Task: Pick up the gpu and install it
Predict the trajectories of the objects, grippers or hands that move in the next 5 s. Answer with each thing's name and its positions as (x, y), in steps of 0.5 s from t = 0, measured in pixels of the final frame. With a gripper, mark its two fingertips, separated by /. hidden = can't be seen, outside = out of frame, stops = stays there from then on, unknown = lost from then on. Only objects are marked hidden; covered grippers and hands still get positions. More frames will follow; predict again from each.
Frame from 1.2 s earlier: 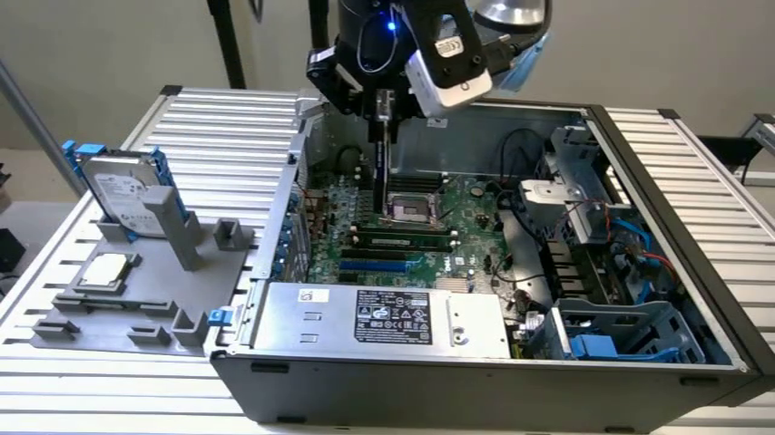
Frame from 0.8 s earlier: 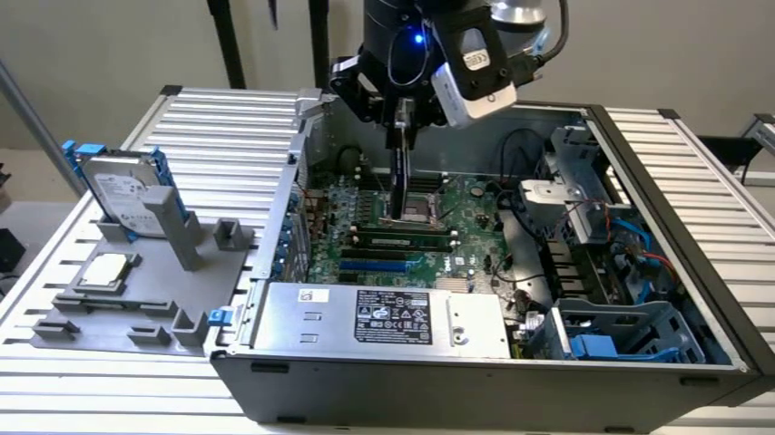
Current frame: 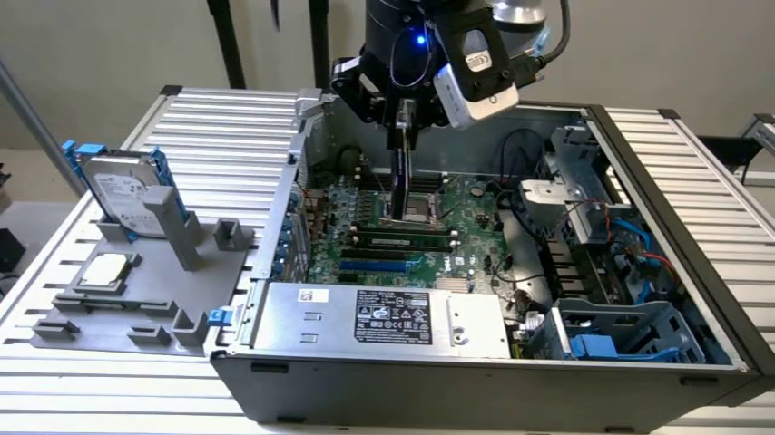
graphics card with black cooler: (401, 173) (401, 173) (400, 173) (400, 173) (400, 173) (398, 173) (396, 173) (394, 173) (390, 173) stops
gripper: (409, 142)/(393, 142) (409, 142)/(393, 142) (409, 142)/(393, 142) (409, 142)/(393, 142) (406, 142)/(391, 142) (402, 142)/(386, 143) (398, 143)/(382, 145) (393, 144)/(378, 147) (389, 145)/(375, 149) (385, 147)/(371, 152) (382, 149)/(369, 154)

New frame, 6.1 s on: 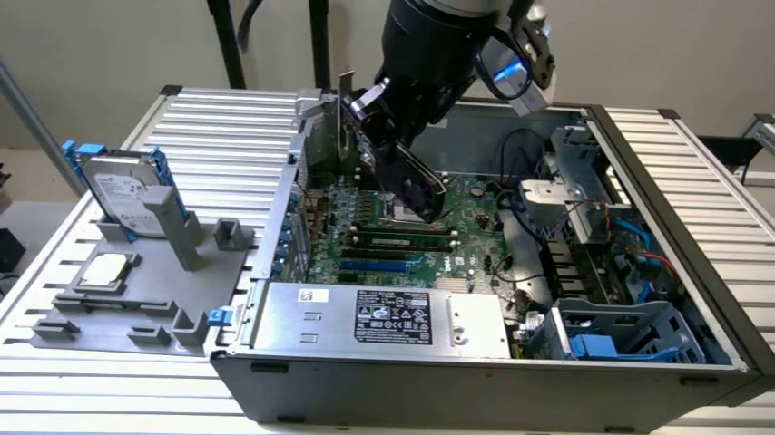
graphics card with black cooler: (392, 170) (390, 171) (387, 173) (385, 175) (383, 177) (382, 179) (380, 181) (381, 184) (382, 186) (383, 188) (389, 191)
gripper: (397, 151)/(384, 157) (394, 153)/(382, 160) (391, 156)/(381, 163) (388, 159)/(379, 167) (385, 162)/(377, 170) (383, 165)/(376, 174) (381, 167)/(375, 177) (382, 170)/(377, 180) (382, 172)/(378, 183) (382, 175)/(379, 186) (388, 178)/(386, 189)

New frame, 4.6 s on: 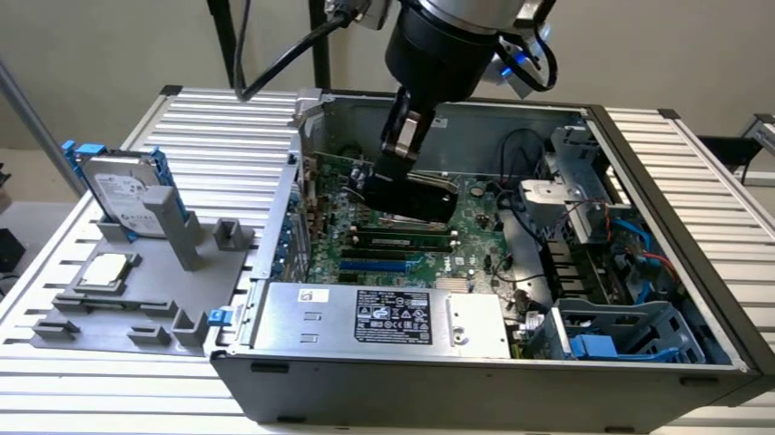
graphics card with black cooler: (383, 188) (389, 192) (392, 197) (392, 201) (392, 205) (388, 208) (386, 211) (385, 215) (384, 221) (383, 226) (382, 231)
gripper: (383, 176)/(380, 186) (390, 179)/(388, 190) (393, 185)/(391, 195) (394, 189)/(392, 199) (394, 193)/(393, 204) (391, 196)/(391, 206) (387, 200)/(387, 211) (386, 205)/(386, 216) (386, 212)/(386, 223) (385, 218)/(385, 229) (384, 223)/(384, 234)

